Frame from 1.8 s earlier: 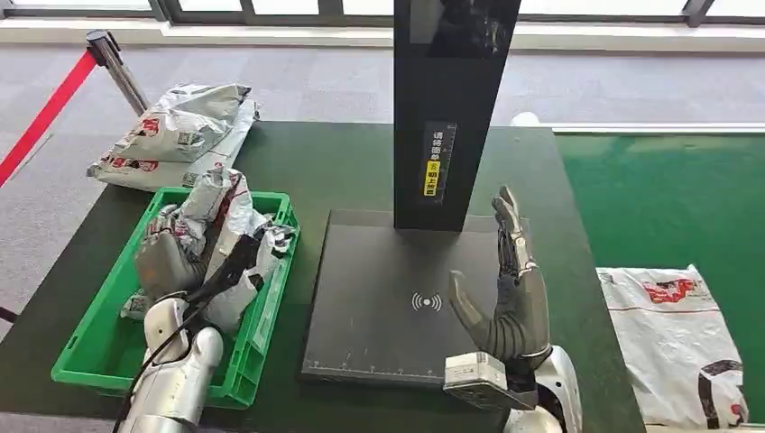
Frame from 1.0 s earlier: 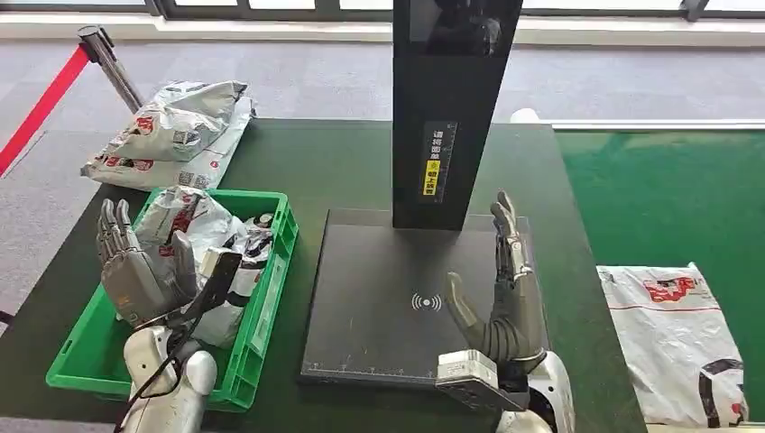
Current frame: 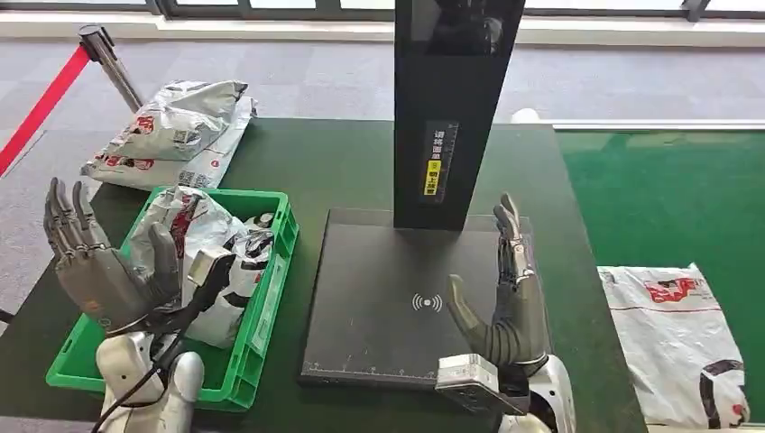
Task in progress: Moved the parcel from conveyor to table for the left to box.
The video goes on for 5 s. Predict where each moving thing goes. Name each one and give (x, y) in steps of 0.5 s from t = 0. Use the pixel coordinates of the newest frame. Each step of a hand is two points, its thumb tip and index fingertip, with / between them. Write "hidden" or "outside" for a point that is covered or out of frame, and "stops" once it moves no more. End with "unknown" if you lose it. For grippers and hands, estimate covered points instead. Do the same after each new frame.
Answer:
left robot hand: (157, 224)/(79, 182) (151, 236)/(172, 191) (219, 249)/(237, 195) (239, 239)/(257, 185) (245, 245)/(262, 193) (241, 239)/(256, 187) (252, 238)/(265, 188) (255, 246)/(265, 195) (256, 249)/(267, 196) (260, 248)/(271, 194) (265, 247)/(274, 192)
right robot hand: (455, 276)/(497, 208) (562, 244)/(622, 205) (661, 292)/(733, 269) (721, 401)/(763, 389) (709, 389)/(755, 389) (639, 325)/(693, 306) (631, 329)/(670, 322) (667, 334)/(708, 337) (709, 340)/(756, 350) (695, 360)/(737, 363) (682, 381)/(719, 375)

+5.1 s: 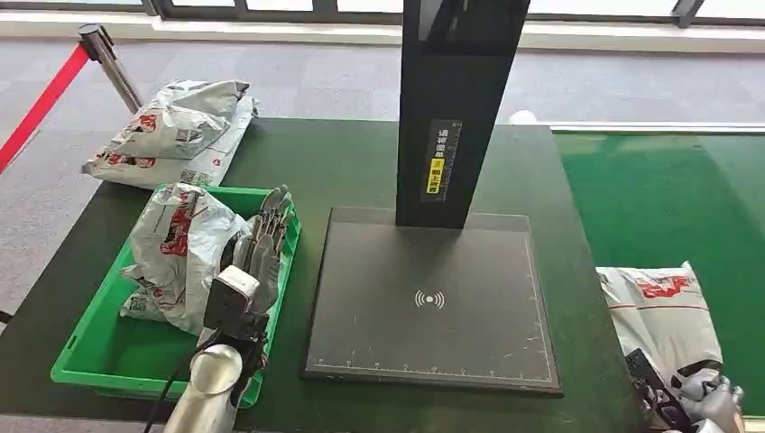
white plastic parcel with red logo: (665, 342) (644, 314) (622, 286) (522, 283) (422, 280) (446, 288) (438, 286) (431, 285) (441, 307) stops
left robot hand: (265, 246)/(275, 191) (282, 254)/(269, 199) (295, 258)/(267, 200) (270, 263)/(233, 205) (245, 267)/(200, 209) (240, 267)/(195, 214) (228, 263)/(197, 209) (214, 250)/(207, 196) (252, 248)/(253, 195) (337, 281)/(345, 222) (462, 344)/(487, 280)
right robot hand: (679, 385)/(715, 378) (647, 351)/(672, 337) (625, 318)/(644, 311) (561, 303)/(585, 298) (496, 288)/(526, 285) (495, 296)/(518, 278) (486, 287)/(515, 247) (498, 290)/(512, 239) (482, 300)/(497, 260) (574, 310)/(594, 231) (722, 399)/(750, 250)

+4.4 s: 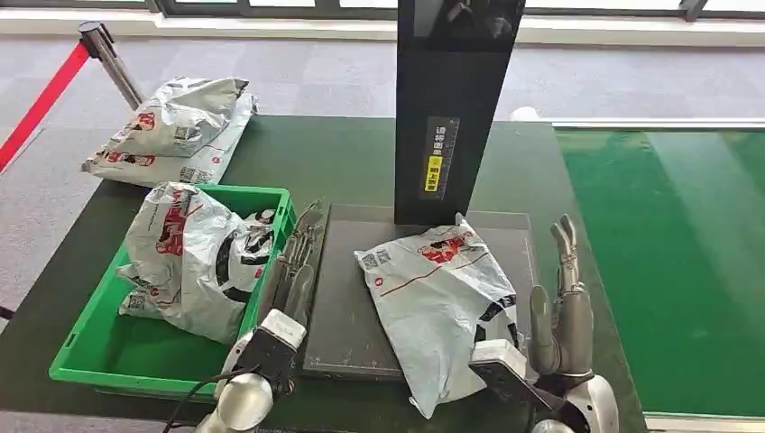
white plastic parcel with red logo: (441, 307) (441, 307) (441, 307) (441, 306) (432, 310) (421, 315) (393, 297) (322, 233) (141, 189) (157, 214) (173, 239)
crumpled white plastic parcel: (201, 262) (201, 262) (201, 262) (201, 262) (201, 262) (201, 262) (201, 262) (201, 262) (201, 262) (200, 271) (200, 280)
left robot hand: (306, 267)/(311, 209) (463, 340)/(484, 272) (461, 364)/(497, 313) (458, 365)/(493, 317) (454, 363)/(481, 326) (448, 361)/(467, 336) (440, 330)/(447, 306) (374, 283)/(360, 261) (215, 206)/(151, 227) (227, 221)/(180, 222) (238, 236)/(210, 217)
right robot hand: (538, 287)/(556, 226) (717, 401)/(747, 252) (741, 390)/(763, 239) (741, 384)/(761, 232) (721, 363)/(743, 216) (697, 337)/(722, 199) (712, 358)/(735, 211) (726, 398)/(753, 242) (732, 426)/(763, 266) (715, 391)/(741, 243) (699, 357)/(720, 220)

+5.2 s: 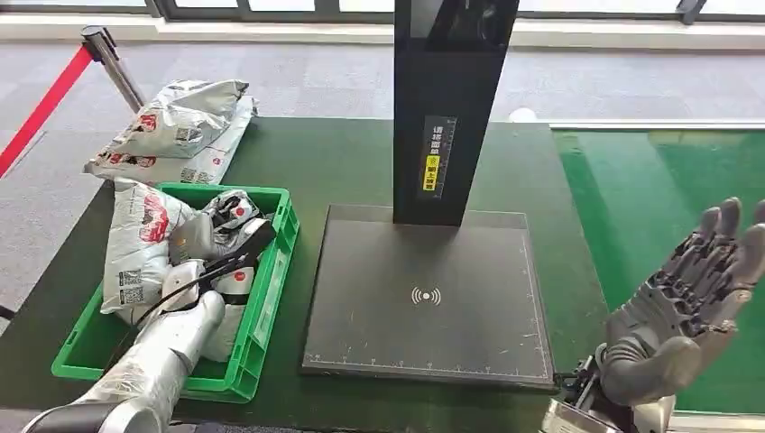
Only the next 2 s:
white plastic parcel with red logo: (179, 249) (176, 255) (174, 262) stops
left robot hand: (243, 242)/(222, 215) (236, 236)/(213, 211) (231, 222)/(204, 201) (199, 238)/(192, 196) (168, 254)/(179, 190)
right robot hand: (692, 343)/(711, 211) (677, 344)/(702, 212) (667, 356)/(698, 224) (661, 344)/(674, 221) (655, 333)/(650, 218)

